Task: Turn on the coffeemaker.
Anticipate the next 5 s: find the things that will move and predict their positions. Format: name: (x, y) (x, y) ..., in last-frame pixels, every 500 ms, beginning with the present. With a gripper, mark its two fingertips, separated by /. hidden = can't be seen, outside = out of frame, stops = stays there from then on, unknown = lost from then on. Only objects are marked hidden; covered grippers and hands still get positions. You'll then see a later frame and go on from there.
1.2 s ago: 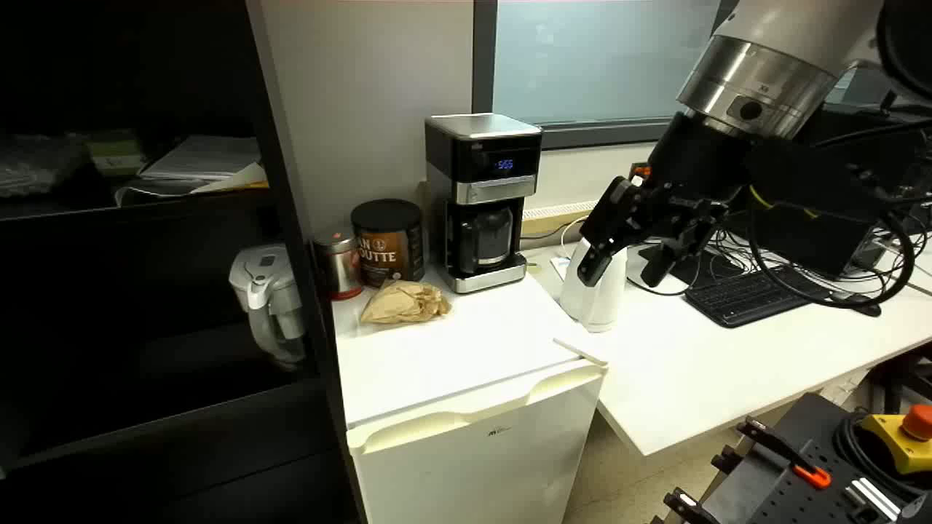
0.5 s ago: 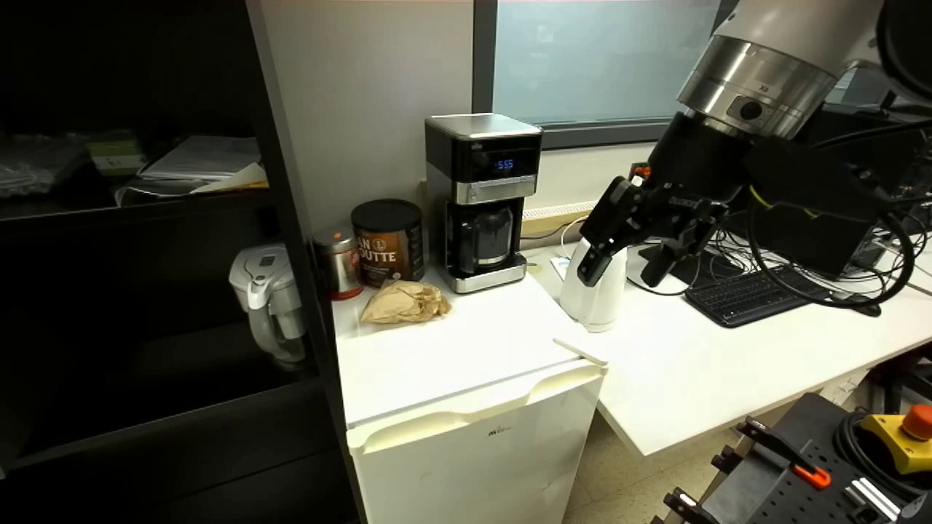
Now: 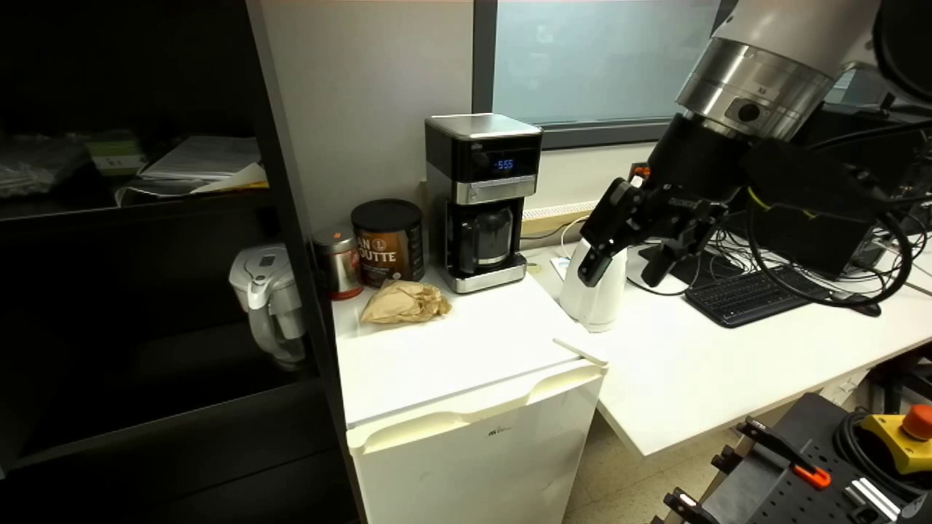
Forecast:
gripper: (644, 281)/(585, 278) (633, 271)/(578, 277) (608, 235)/(561, 257) (570, 199)/(549, 212) (536, 179)/(535, 179) (515, 184)/(514, 185) (500, 193)/(499, 194) (482, 196)/(481, 196) (473, 198)/(473, 198) stops

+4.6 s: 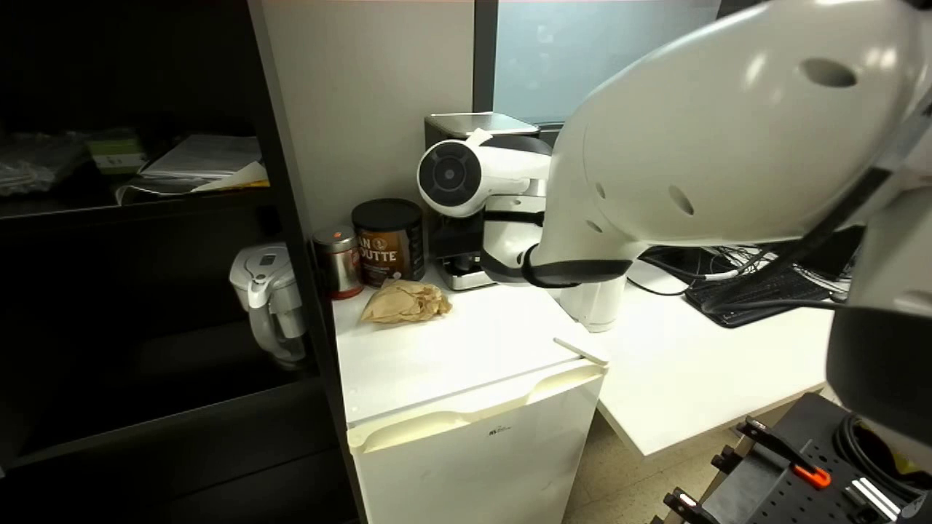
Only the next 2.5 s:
gripper: (470, 197)/(469, 197) (475, 192)/(474, 192) (480, 195)/(480, 195) (485, 207)/(485, 207) (508, 197)/(507, 197) (524, 190)/(523, 191)

